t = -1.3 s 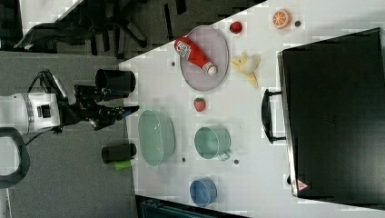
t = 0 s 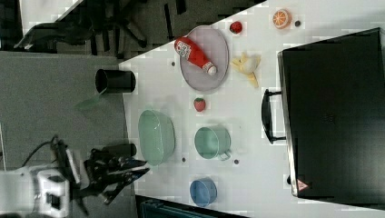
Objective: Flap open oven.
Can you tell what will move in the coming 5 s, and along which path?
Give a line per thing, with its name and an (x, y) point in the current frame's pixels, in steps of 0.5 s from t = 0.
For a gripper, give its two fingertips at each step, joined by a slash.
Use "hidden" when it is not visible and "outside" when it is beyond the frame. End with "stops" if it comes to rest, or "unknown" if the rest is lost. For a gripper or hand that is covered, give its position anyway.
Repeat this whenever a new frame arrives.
oven door with black handle: (279, 115) (279, 115) (279, 115) (279, 115) (278, 115) (277, 116) (275, 115) (272, 114) stops
robot gripper: (149, 170)/(146, 163) (202, 147)/(200, 142) (252, 127)/(252, 124) (279, 130)/(279, 127) (283, 128)/(283, 126) (281, 126)/(281, 123) (276, 125)/(275, 122) (267, 124)/(266, 122) (259, 123)/(258, 121) (254, 116)/(253, 115) (204, 118)/(202, 116)

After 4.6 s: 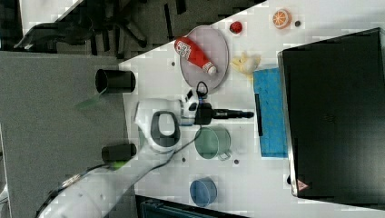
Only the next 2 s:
robot gripper: (253, 115)/(252, 114) (197, 119)/(195, 116) (141, 122)/(138, 118) (128, 124)/(125, 119) (138, 125)/(136, 119)

